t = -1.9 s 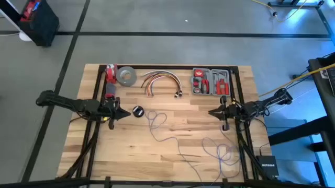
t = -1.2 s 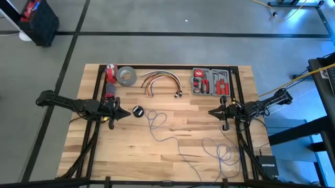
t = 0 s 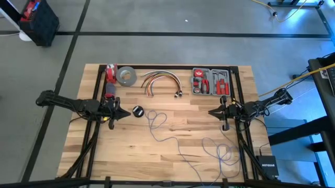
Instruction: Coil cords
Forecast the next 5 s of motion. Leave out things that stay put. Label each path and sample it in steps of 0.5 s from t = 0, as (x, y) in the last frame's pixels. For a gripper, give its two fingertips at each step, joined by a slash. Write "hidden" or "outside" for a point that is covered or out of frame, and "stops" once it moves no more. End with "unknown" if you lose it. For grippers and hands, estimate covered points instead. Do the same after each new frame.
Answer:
black wire spool: (138, 111) (138, 111) (138, 111) (138, 111) (138, 111) (138, 111) (140, 112) (144, 114) (146, 115) (146, 115) (153, 113)
robot's left gripper: (131, 115)/(131, 115) (131, 115)/(131, 115) (130, 111)/(130, 111) (124, 94)/(124, 94) (134, 91)/(134, 91) (133, 99)/(133, 100) (134, 106)/(134, 106) (143, 111)/(143, 111) (142, 111)/(142, 111) (142, 111)/(142, 111) (142, 105)/(142, 105)
robot's right gripper: (208, 114)/(208, 113) (208, 114)/(208, 113) (208, 110)/(208, 109) (208, 96)/(208, 95) (175, 95)/(176, 92) (153, 106)/(152, 101) (152, 108)/(151, 104) (152, 117)/(150, 112) (151, 118)/(149, 114) (148, 114)/(148, 114) (153, 112)/(153, 112)

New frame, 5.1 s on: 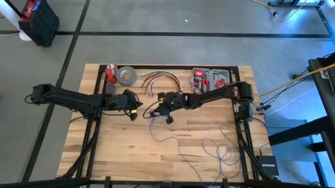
black wire spool: (154, 113) (169, 99) (179, 85) (183, 77) (184, 79) (182, 81) (182, 84) (181, 89) (178, 87) (177, 85) (181, 82)
robot's left gripper: (143, 104)/(143, 104) (151, 99)/(151, 100) (169, 90)/(170, 94) (177, 89)/(179, 94) (179, 86)/(181, 92) (182, 90)/(183, 95) (182, 93)/(182, 93) (167, 89)/(167, 90) (172, 91)/(172, 92) (182, 95)/(182, 95) (185, 94)/(185, 95)
robot's right gripper: (156, 111)/(155, 111) (175, 96)/(175, 96) (184, 81)/(184, 81) (189, 79)/(189, 79) (189, 80)/(189, 80) (187, 81)/(188, 81) (187, 83)/(187, 83) (186, 88)/(186, 88) (183, 85)/(183, 85) (181, 84)/(181, 84) (184, 80)/(184, 80)

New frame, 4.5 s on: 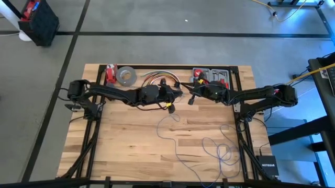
black wire spool: (177, 85) (181, 82) (185, 79) (188, 78) (188, 78) (187, 79) (186, 83) (185, 89) (181, 84) (176, 79) (184, 84)
robot's left gripper: (183, 95)/(183, 95) (185, 95)/(185, 95) (182, 94)/(182, 95) (182, 92)/(183, 95) (186, 95)/(187, 98) (187, 95)/(188, 98) (181, 93)/(181, 93) (167, 87)/(167, 87) (180, 95)/(180, 95) (184, 93)/(184, 93) (182, 91)/(182, 91)
robot's right gripper: (181, 84)/(181, 83) (185, 79)/(185, 79) (194, 76)/(194, 76) (194, 77)/(194, 77) (193, 77)/(193, 77) (193, 78)/(193, 78) (192, 80)/(192, 80) (189, 88)/(189, 87) (185, 82)/(185, 82) (181, 79)/(181, 79) (190, 82)/(190, 82)

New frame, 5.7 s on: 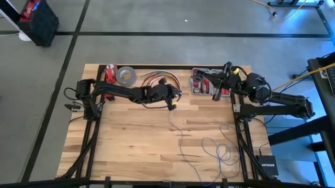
black wire spool: (199, 75) (197, 77) (197, 77) (192, 81) (184, 83) (183, 83) (184, 82) stops
robot's left gripper: (178, 92)/(178, 92) (175, 97)/(176, 98) (177, 98)/(178, 101) (181, 93)/(182, 99) (186, 91)/(187, 96) (185, 92)/(186, 96) (186, 93)/(186, 94) (180, 91)/(180, 91) (178, 91)/(178, 91) (178, 91)/(178, 91) (179, 87)/(179, 87)
robot's right gripper: (205, 74)/(205, 74) (202, 77)/(202, 77) (202, 77)/(202, 77) (196, 80)/(196, 80) (188, 83)/(188, 83) (188, 82)/(188, 82) (188, 81)/(188, 81) (190, 80)/(190, 80) stops

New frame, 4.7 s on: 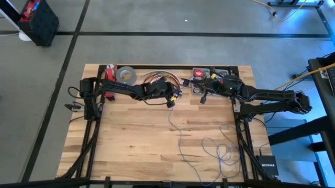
robot's left gripper: (178, 91)/(178, 91) (179, 77)/(179, 77) (179, 76)/(179, 76) (179, 76)/(179, 76) (181, 80)/(182, 84) (184, 88)/(185, 92) (185, 87)/(185, 90) (185, 89)/(185, 91) (176, 83)/(176, 83) (179, 87)/(179, 87) (174, 83)/(174, 83)
robot's right gripper: (191, 81)/(191, 81) (191, 80)/(192, 80) (191, 79)/(192, 79) (192, 78)/(192, 78) (192, 76)/(192, 75) (192, 76)/(192, 75) (191, 76)/(191, 76) (190, 77)/(190, 77) (191, 84)/(191, 84) (191, 80)/(191, 80) (186, 87)/(186, 87)

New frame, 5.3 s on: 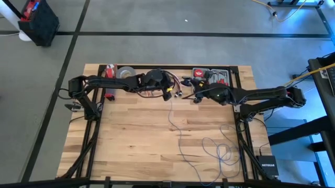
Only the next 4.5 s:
black wire spool: (187, 81) (182, 81) (182, 78) (185, 75) (187, 79) (189, 87) (185, 85) (178, 79) (180, 74) (187, 72)
robot's left gripper: (174, 85)/(174, 85) (181, 90)/(181, 90) (183, 88)/(183, 88) (184, 88)/(184, 88) (183, 89)/(183, 89) (174, 85)/(174, 85) (174, 85)/(174, 85) (181, 89)/(181, 89) stops
robot's right gripper: (191, 80)/(191, 80) (186, 79)/(186, 79) (181, 76)/(181, 75) (190, 73)/(190, 73) (196, 71)/(197, 71) (193, 85)/(193, 84) (189, 85)/(189, 84) (181, 77)/(181, 77) (184, 74)/(184, 74) (196, 69)/(196, 69)

